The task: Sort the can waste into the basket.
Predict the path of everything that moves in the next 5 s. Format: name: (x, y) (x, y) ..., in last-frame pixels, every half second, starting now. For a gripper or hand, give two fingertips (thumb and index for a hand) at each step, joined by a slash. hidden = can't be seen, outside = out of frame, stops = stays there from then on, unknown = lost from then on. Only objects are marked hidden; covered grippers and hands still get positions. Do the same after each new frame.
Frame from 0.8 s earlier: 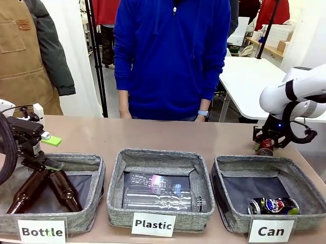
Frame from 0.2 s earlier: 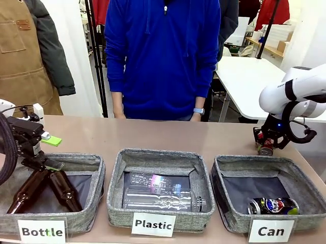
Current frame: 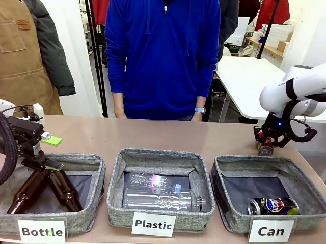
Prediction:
crushed red can: (265, 143) (278, 120) (292, 143) (304, 162) (299, 171) (289, 178) (282, 185) stops
black Pepsi can: (274, 207) (274, 207) (274, 207) (274, 207) (271, 207) (268, 207) stops
hand on the left: (126, 126)/(123, 134) (128, 126)/(125, 134) (130, 126)/(127, 133) (131, 126)/(128, 134) (132, 126)/(129, 134) (132, 126)/(129, 133) (132, 125)/(129, 133) (133, 125)/(130, 133) (135, 125)/(132, 132) (138, 125)/(135, 133) (146, 126)/(143, 133)
hand on the right: (192, 127)/(194, 134) (194, 127)/(197, 135) (196, 128)/(199, 136) (198, 129)/(200, 137) (198, 129)/(201, 137) (199, 129)/(201, 137) (199, 129)/(201, 137) (199, 129)/(202, 137) (200, 129)/(202, 137) (202, 129)/(205, 137) (210, 129)/(213, 137)
robot's right gripper: (267, 150)/(260, 148) (278, 124)/(272, 123) (289, 144)/(287, 147) (309, 173)/(317, 178) (306, 163)/(323, 174) (302, 156)/(325, 173) (289, 143)/(300, 140) (274, 129)/(275, 109) (277, 133)/(279, 116) stops

